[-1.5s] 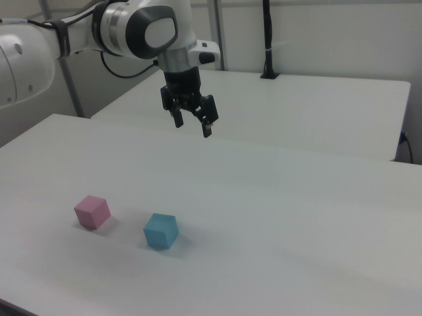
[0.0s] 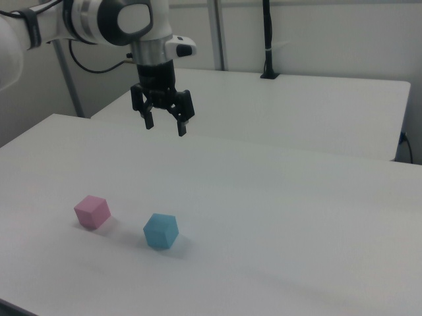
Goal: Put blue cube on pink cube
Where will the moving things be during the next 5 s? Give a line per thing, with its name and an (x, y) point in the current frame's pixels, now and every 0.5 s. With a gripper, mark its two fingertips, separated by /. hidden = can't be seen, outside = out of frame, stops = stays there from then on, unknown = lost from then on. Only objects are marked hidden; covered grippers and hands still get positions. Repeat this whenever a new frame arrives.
blue cube: (161, 231) (161, 231) (161, 231) (161, 231) (161, 227) (161, 224) (128, 184) (107, 179) (92, 189) (87, 192) (88, 192)
black robot gripper: (150, 128)/(182, 134) (147, 157)/(180, 163) (145, 187)/(178, 191) (144, 212)/(176, 215) (147, 214)/(173, 217) (150, 215)/(170, 219) (117, 175)/(137, 179) (96, 170)/(115, 174) (81, 179)/(98, 184) (83, 168)/(105, 173) (92, 150)/(120, 153)

